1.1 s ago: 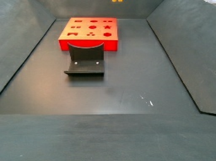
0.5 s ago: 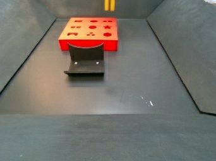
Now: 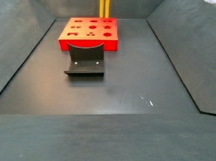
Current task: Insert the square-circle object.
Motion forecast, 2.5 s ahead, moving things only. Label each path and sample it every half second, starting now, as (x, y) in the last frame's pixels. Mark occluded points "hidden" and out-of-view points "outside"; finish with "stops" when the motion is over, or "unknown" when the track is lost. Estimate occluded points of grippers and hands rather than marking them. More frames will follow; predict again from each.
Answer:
yellow two-pronged square-circle peg: (105, 8) (104, 9) (108, 10) stops

